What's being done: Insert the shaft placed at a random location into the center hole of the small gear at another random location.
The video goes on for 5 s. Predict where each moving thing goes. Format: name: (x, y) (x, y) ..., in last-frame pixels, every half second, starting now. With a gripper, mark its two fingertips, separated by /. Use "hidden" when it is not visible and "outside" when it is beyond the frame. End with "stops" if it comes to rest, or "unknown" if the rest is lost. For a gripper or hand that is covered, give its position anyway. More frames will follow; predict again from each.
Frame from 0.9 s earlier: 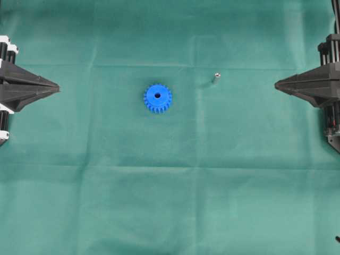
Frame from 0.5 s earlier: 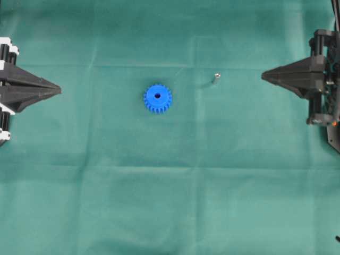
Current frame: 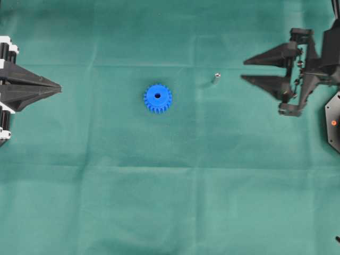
small metal shaft: (216, 78) (216, 78) (216, 77) (216, 76) (215, 75) (207, 75) (199, 74) (176, 82) (158, 90) stops
robot's right gripper: (236, 79)/(239, 56) (215, 88)/(221, 61) (209, 86)/(216, 61) (211, 76)/(212, 72) (211, 74)/(212, 70) (211, 67)/(213, 62) (203, 70)/(204, 65) (168, 82)/(169, 77) (150, 90)/(151, 85) (151, 92)/(152, 87) (151, 93)/(152, 88)

